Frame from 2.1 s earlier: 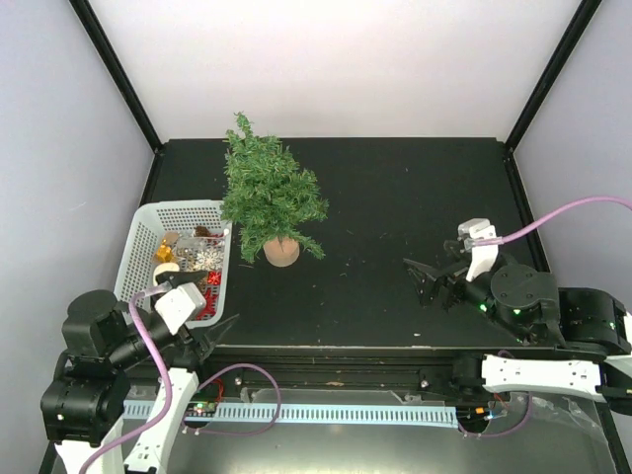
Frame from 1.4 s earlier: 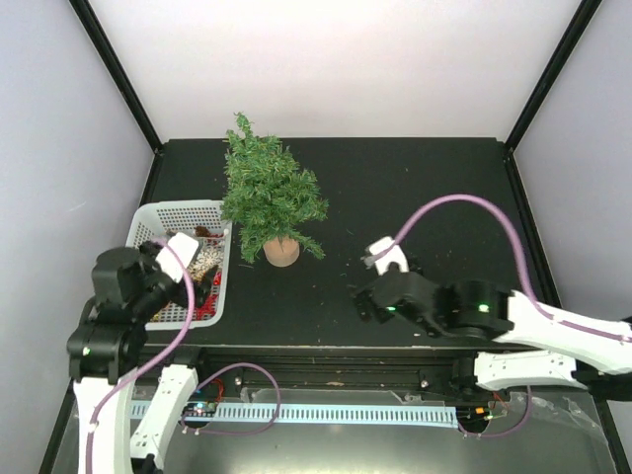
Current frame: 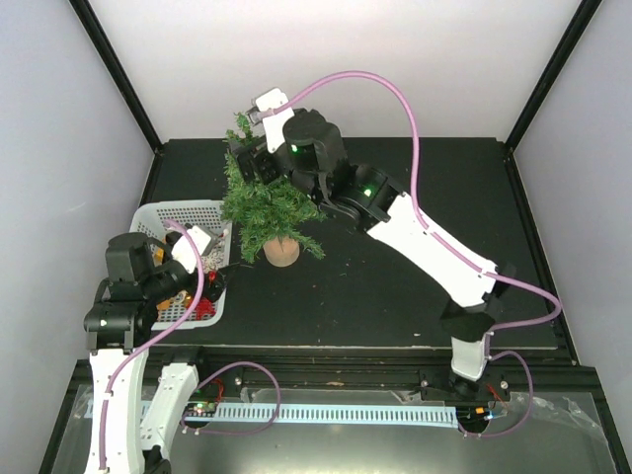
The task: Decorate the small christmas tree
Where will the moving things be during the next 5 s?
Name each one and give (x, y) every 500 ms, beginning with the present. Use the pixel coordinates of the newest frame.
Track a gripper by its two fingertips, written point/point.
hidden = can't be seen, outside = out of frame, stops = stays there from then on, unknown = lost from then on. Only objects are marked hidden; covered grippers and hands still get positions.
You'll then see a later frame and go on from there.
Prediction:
small potted christmas tree: (273, 197) (273, 197) (276, 196) (312, 187) (361, 191) (373, 191) stops
left gripper: (217, 240)/(239, 265) (218, 241)/(241, 266) (218, 241)/(241, 266) (217, 240)/(241, 265) (217, 240)/(241, 265) (217, 240)/(241, 264) (204, 236)/(225, 255) (194, 235)/(211, 250) (197, 242)/(213, 254) (203, 240)/(216, 251) (207, 240)/(217, 250)
right gripper: (228, 142)/(254, 130) (228, 128)/(252, 121) (250, 121)/(256, 119) (305, 112)/(311, 110) (334, 119)/(340, 117) (353, 117)/(376, 111) (412, 121)/(449, 121) (441, 155)/(480, 154) (404, 207)/(435, 196) (399, 213)/(429, 201) (392, 213)/(423, 201)

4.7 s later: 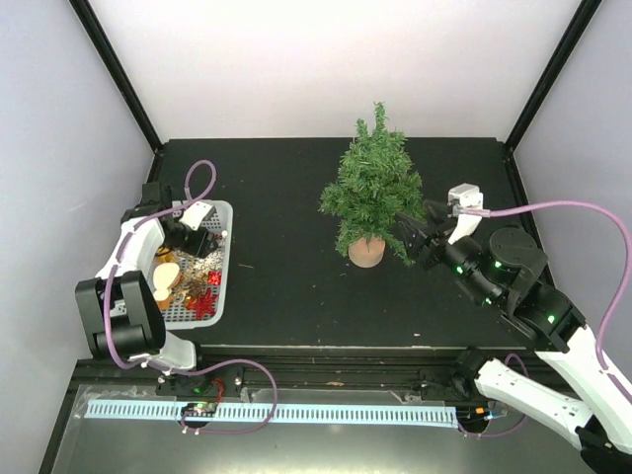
white ball string lights: (200, 243) (201, 245) (201, 246) (201, 247) (200, 245) (198, 222) (201, 222) (204, 234) (204, 240) (205, 245) (210, 248)
left gripper: (206, 237)/(217, 248) (207, 243)/(216, 252) (210, 247)/(218, 255) (205, 252)/(210, 256) (201, 250)/(204, 252) (192, 198)/(195, 200) (187, 187)/(189, 190) (188, 207)/(191, 210) (192, 220)/(195, 223) (196, 230)/(199, 233) (199, 229)/(202, 232)
right gripper: (396, 213)/(426, 201) (388, 212)/(420, 201) (383, 213)/(415, 202) (380, 216)/(411, 205) (378, 217)/(409, 206) (335, 250)/(367, 238) (280, 269)/(313, 253) (220, 269)/(251, 248) (194, 259)/(219, 238) (197, 247)/(214, 230) (205, 243)/(220, 229)

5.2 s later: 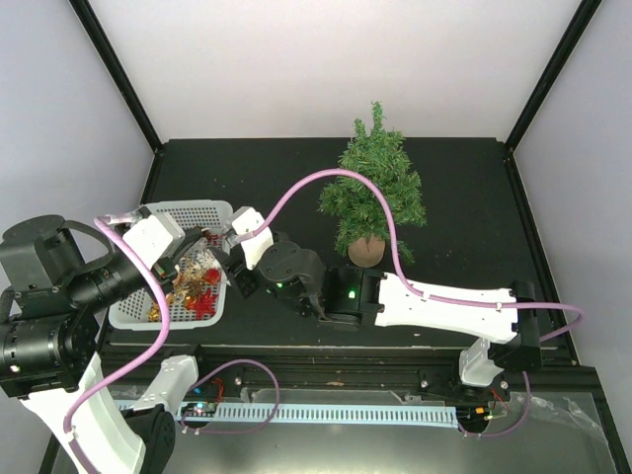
white ball string lights: (211, 249) (212, 252) (234, 264) (245, 241) (253, 223) (255, 221) (265, 218) (299, 209) (378, 180) (397, 157) (398, 158)
left gripper: (199, 228)/(202, 231) (202, 233)/(205, 236) (204, 232)/(228, 268) (212, 234)/(234, 266) (221, 233)/(242, 265) (237, 229)/(254, 259) (243, 219)/(251, 227) (241, 180)/(246, 183) (313, 165)/(317, 168) (344, 140)/(347, 143) (350, 136)/(353, 138)
right gripper: (208, 247)/(227, 229) (213, 234)/(219, 230) (221, 219)/(226, 216) (241, 186)/(246, 183) (255, 162)/(261, 159) (256, 164)/(262, 161) (281, 161)/(287, 158) (351, 149)/(357, 146) (451, 128)/(459, 125) (502, 96)/(510, 94) (489, 81)/(497, 79)

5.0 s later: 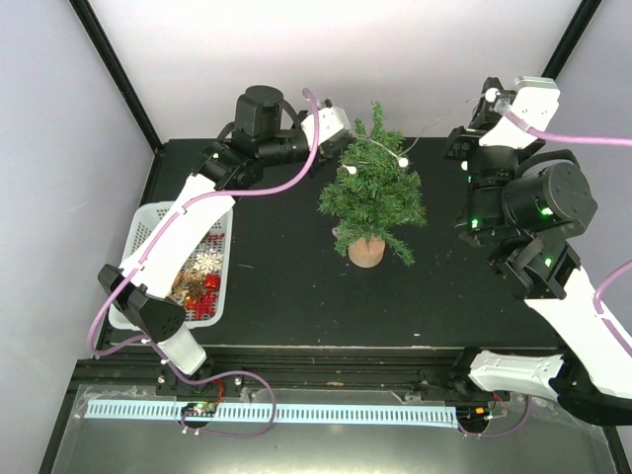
white ball string lights: (398, 158) (393, 113) (393, 101) (400, 92) (392, 121) (395, 138) (400, 160) (404, 175) (405, 185) (394, 200) (379, 209)
left gripper: (351, 135)/(354, 138) (339, 113)/(342, 116) (334, 96)/(337, 100) (343, 92)/(346, 96) (350, 106)/(353, 109) (355, 119)/(358, 122) (356, 132)/(360, 136) (339, 120)/(349, 128) (310, 104)/(330, 128) (318, 161)/(334, 203) (354, 240)/(357, 263)
right gripper: (488, 80)/(496, 78) (499, 16)/(507, 15) (493, 4)/(499, 3) (513, 5)/(519, 4) (492, 50)/(497, 49) (491, 106)/(497, 105) (498, 139)/(504, 138) (501, 162)/(507, 161) (496, 180)/(502, 179) (454, 205)/(460, 203) (413, 210)/(418, 207)

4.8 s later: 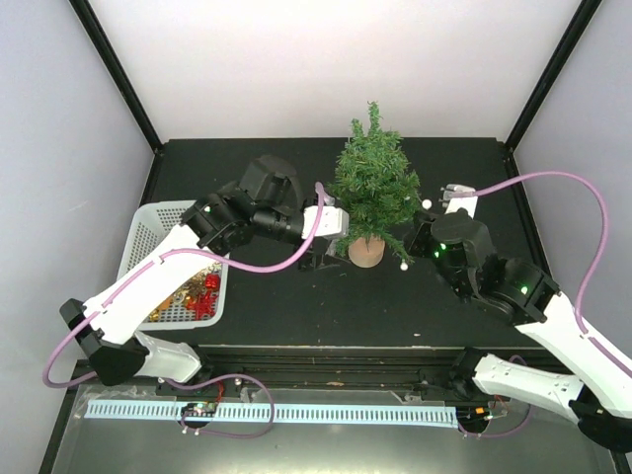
white ball string lights: (380, 209) (375, 208) (374, 209) (371, 208) (362, 206) (358, 193) (357, 186) (358, 185) (353, 184) stops
left gripper: (345, 241)/(350, 262) (373, 238)/(373, 265) (391, 215)/(389, 237) (377, 218)/(377, 222) (332, 209)/(333, 213) (346, 169)/(347, 172) (347, 147)/(348, 151) (363, 138)/(364, 143) (348, 135)/(350, 145) (330, 130)/(338, 147) (311, 125)/(327, 145)
right gripper: (420, 211)/(425, 208) (398, 207)/(403, 204) (399, 206)/(404, 203) (387, 214)/(401, 205) (397, 208)/(407, 202) (410, 206)/(417, 200) (412, 205)/(419, 199) stops

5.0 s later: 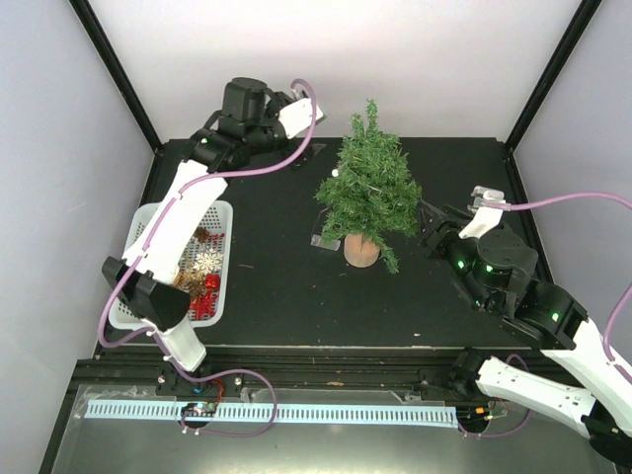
red gift box ornament: (211, 282) (211, 282) (211, 282) (211, 282) (211, 282) (211, 282) (211, 282) (211, 282) (212, 282) (202, 254) (256, 196)
left gripper: (310, 124)/(326, 145) (220, 183)/(244, 184) (193, 237)/(210, 242) (195, 252)/(211, 258) (190, 238)/(202, 245) (184, 260)/(196, 266) (199, 278)/(207, 285) (209, 276)/(205, 285) (212, 278)/(207, 285) (200, 249)/(196, 255) (254, 191)/(250, 197)
right gripper: (417, 206)/(423, 200) (406, 212)/(413, 206) (385, 236)/(391, 231) (379, 255)/(385, 250) (374, 259)/(380, 254) (367, 266)/(373, 261) (358, 269)/(364, 265) (357, 270)/(363, 265) (357, 268)/(363, 263) (366, 265)/(372, 260) (386, 253)/(392, 248)

